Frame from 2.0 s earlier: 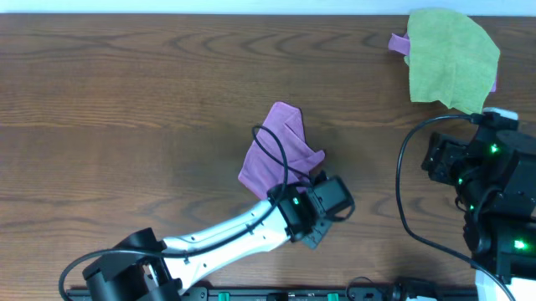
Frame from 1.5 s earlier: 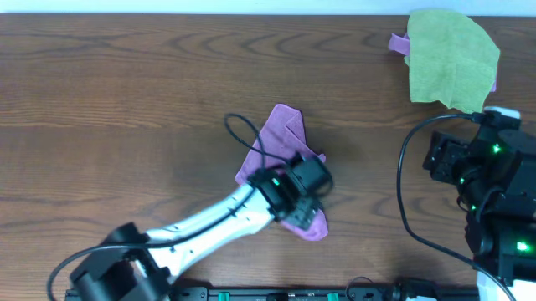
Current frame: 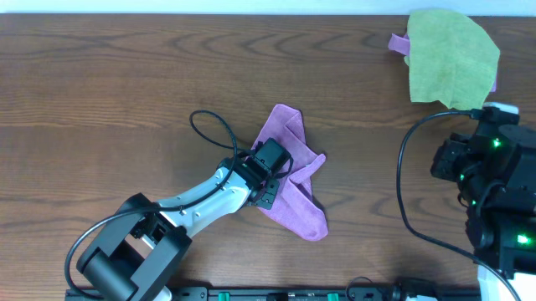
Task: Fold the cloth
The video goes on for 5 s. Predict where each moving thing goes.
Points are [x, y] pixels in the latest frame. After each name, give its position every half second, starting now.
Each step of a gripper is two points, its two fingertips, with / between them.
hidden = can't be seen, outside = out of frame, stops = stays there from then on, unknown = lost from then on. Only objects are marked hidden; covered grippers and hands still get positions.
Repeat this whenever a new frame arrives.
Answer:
purple cloth: [286, 172] [275, 164] [260, 156] [245, 149] stops
robot's left gripper: [258, 192]/[259, 192] [252, 179]/[252, 179] [221, 160]/[222, 160] [215, 141]/[215, 141] stops
robot's right gripper: [452, 136]/[454, 137] [446, 139]/[455, 141] [443, 138]/[453, 141] [394, 134]/[394, 134] [297, 137]/[297, 137] [265, 150]/[265, 150] [261, 156]/[261, 156] [262, 142]/[262, 142] [264, 147]/[270, 146] [258, 158]/[271, 156] [264, 169]/[279, 163]

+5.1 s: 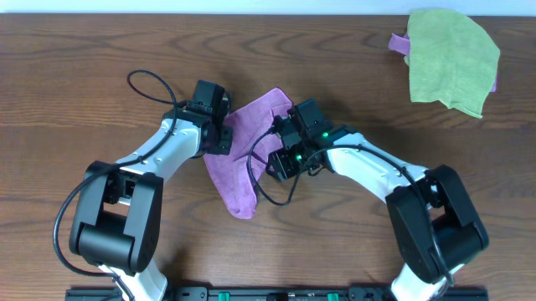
purple cloth: [245, 149] [245, 149] [245, 149] [245, 149] [246, 150] [250, 148] [253, 150] [253, 153] [252, 157] stops
robot's left gripper: [218, 143]/[219, 143] [219, 142]/[219, 142] [219, 141]/[219, 141] [219, 141]/[219, 141] [219, 142]/[219, 142] [223, 139]/[224, 139] [223, 136]/[224, 136] [214, 130]/[215, 131] [214, 127]/[214, 127] [229, 121]/[230, 121] [229, 122]/[230, 122]
robot's right gripper: [268, 171]/[284, 164] [263, 151]/[277, 142] [267, 152]/[267, 152] [272, 162]/[272, 162] [279, 171]/[279, 171] [280, 173]/[280, 173] [292, 190]/[292, 190] [300, 199]/[300, 199] [312, 207]/[312, 207] [293, 211]/[293, 211] [295, 208]/[295, 208]

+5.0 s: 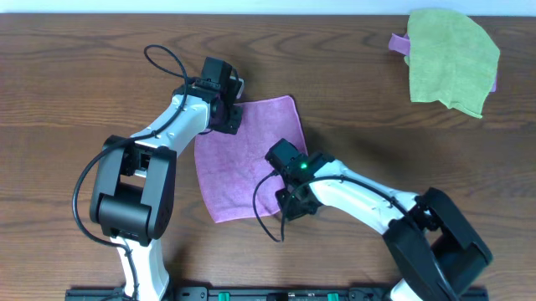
robot's left gripper: [229, 122]/[230, 122] [228, 126]/[229, 126] [228, 138]/[228, 138] [225, 150]/[225, 150] [221, 177]/[221, 177] [238, 196]/[239, 196] [223, 207]/[224, 207] [222, 208]/[223, 208] [217, 207]/[218, 207] [217, 200]/[218, 200] [216, 198]/[216, 198]
robot's right gripper: [295, 208]/[295, 208] [301, 172]/[301, 172] [303, 150]/[303, 150] [288, 114]/[288, 114] [287, 110]/[287, 110] [286, 106]/[286, 106] [284, 108]/[284, 108] [277, 117]/[277, 117] [280, 117]/[280, 117] [284, 118]/[284, 118] [296, 115]/[296, 115]

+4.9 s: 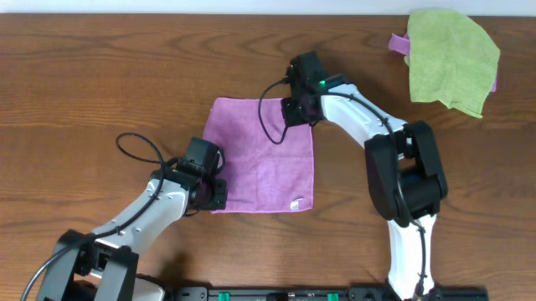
robot's left gripper: [216, 198]/[217, 198] [215, 195]/[215, 195] [218, 171]/[219, 171] [195, 169]/[196, 169] [178, 211]/[179, 211] [186, 228]/[187, 228] [191, 215]/[192, 215] [174, 208]/[213, 204] [175, 221]/[213, 220] [188, 211]/[226, 208] [200, 214]/[236, 211]
robot's right gripper: [293, 116]/[293, 116] [299, 114]/[299, 114] [299, 100]/[299, 100] [315, 96]/[315, 96] [350, 170]/[350, 170] [345, 212]/[345, 212] [325, 218]/[325, 218] [328, 225]/[357, 217] [335, 231]/[364, 224] [308, 218]/[343, 212] [299, 226]/[333, 223]

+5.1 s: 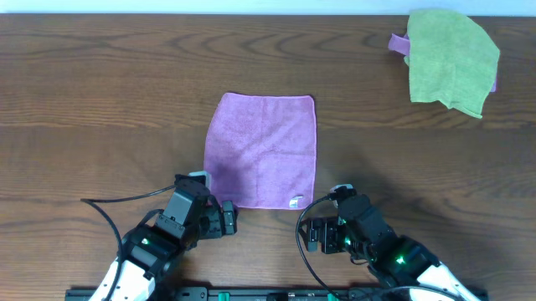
robot's left gripper: [202, 212]/[237, 209] [203, 211]/[238, 208] [194, 225]/[230, 219] [205, 209]/[239, 204] [213, 201]/[242, 196] [228, 203]/[231, 202] stops
robot's right gripper: [298, 227]/[332, 223] [298, 226]/[332, 223] [293, 227]/[326, 221] [282, 219]/[314, 212] [288, 214]/[304, 210] [295, 212]/[298, 211] [292, 208]/[295, 207] [298, 216]/[313, 214] [303, 216]/[317, 214] [300, 209]/[313, 208] [301, 201]/[306, 201]

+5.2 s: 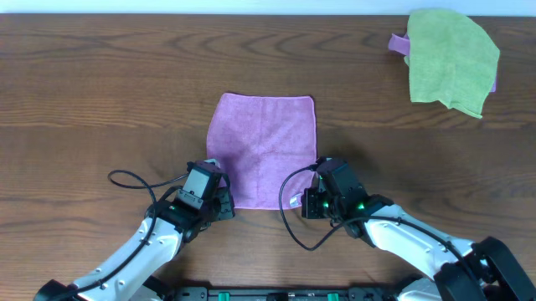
purple cloth: [262, 153] [262, 148] [263, 139] [264, 130] [263, 138] [266, 143] [269, 148] [277, 152] [297, 156] [327, 163] [327, 163]
robot's left gripper: [227, 201]/[228, 201] [230, 181]/[231, 181] [229, 170]/[230, 170] [222, 157]/[223, 157] [227, 178]/[228, 178] [247, 191]/[248, 191] [230, 191]/[264, 194] [223, 184]/[258, 187] [196, 178]/[234, 173] [199, 165]/[237, 158] [198, 169]/[235, 162]
robot's right gripper: [303, 201]/[303, 201] [305, 202]/[305, 202] [310, 177]/[310, 177] [314, 158]/[314, 158] [314, 161]/[314, 161] [320, 164]/[320, 164] [331, 168]/[331, 168] [346, 170]/[346, 170] [363, 163]/[363, 163] [388, 157]/[388, 157] [352, 158]/[388, 161]

